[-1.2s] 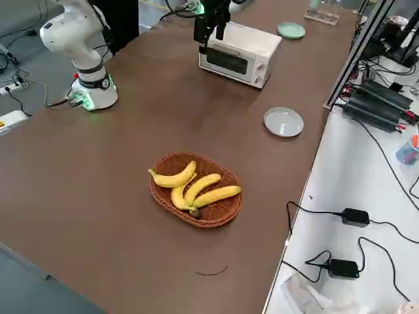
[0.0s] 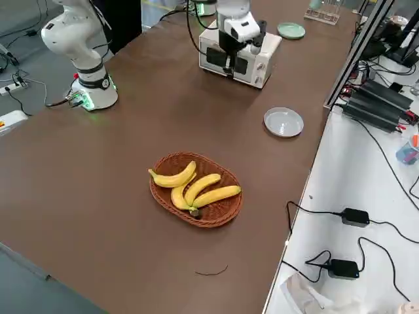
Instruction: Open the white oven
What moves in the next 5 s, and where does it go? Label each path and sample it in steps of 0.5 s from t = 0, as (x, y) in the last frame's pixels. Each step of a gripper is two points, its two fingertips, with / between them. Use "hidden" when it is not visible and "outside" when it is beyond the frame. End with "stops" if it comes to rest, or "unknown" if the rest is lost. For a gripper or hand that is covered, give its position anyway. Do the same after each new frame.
white oven door: (227, 61) (227, 61) (227, 61) (227, 61) (226, 62) (226, 62) (226, 62) (222, 70) (220, 76) (219, 79) (218, 83)
left gripper: (228, 78)/(232, 79) (227, 63)/(230, 64) (225, 53)/(228, 54) (221, 51)/(225, 52) (221, 52)/(224, 53) (220, 54)/(224, 54) (220, 55)/(223, 56) (214, 74)/(218, 74) (212, 89)/(215, 89) (211, 102)/(214, 102) (210, 114)/(213, 115)
right gripper: outside outside (252, 12)/(255, 13) (245, 29)/(247, 29) (245, 29)/(247, 30) (245, 29)/(247, 30) (245, 29)/(247, 30) (245, 29)/(247, 30) outside outside outside

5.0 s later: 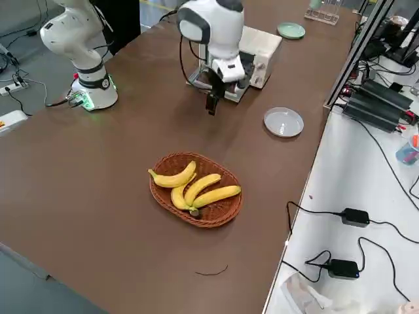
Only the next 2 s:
left gripper: (210, 114)/(213, 115) (204, 72)/(207, 73) (201, 58)/(204, 58) (199, 51)/(203, 51) (198, 46)/(202, 47)

